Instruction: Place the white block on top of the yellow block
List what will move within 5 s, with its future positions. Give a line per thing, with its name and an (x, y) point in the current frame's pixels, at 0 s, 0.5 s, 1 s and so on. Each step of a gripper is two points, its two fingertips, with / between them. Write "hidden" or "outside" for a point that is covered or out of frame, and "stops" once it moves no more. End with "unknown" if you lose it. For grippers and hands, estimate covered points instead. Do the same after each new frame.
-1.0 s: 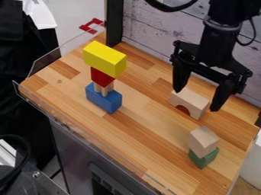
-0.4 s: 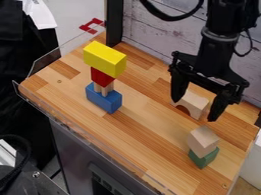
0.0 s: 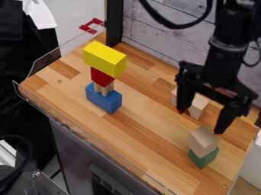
pale wooden cube: (203, 141) (203, 141) (203, 141) (204, 141) (203, 111) (189, 43) (145, 4) (116, 3) (110, 16) (105, 29) (104, 35)
black robot gripper: (181, 113)/(218, 134) (177, 128)/(214, 149) (177, 137)/(211, 157) (181, 144)/(210, 162) (183, 116)/(208, 130) (170, 50)/(198, 60) (127, 13)/(155, 20) (98, 7)/(126, 12) (92, 24)/(118, 29) (86, 38)/(112, 43) (86, 45)/(111, 50)

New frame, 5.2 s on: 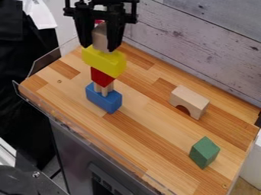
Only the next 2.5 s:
pale wooden cube: (104, 37) (103, 39) (103, 43) stops
black robot gripper: (86, 47)/(111, 52) (84, 49)/(110, 53) (81, 45)/(113, 49) (86, 37)/(125, 44) (126, 73)/(167, 86) (165, 110)/(209, 128)

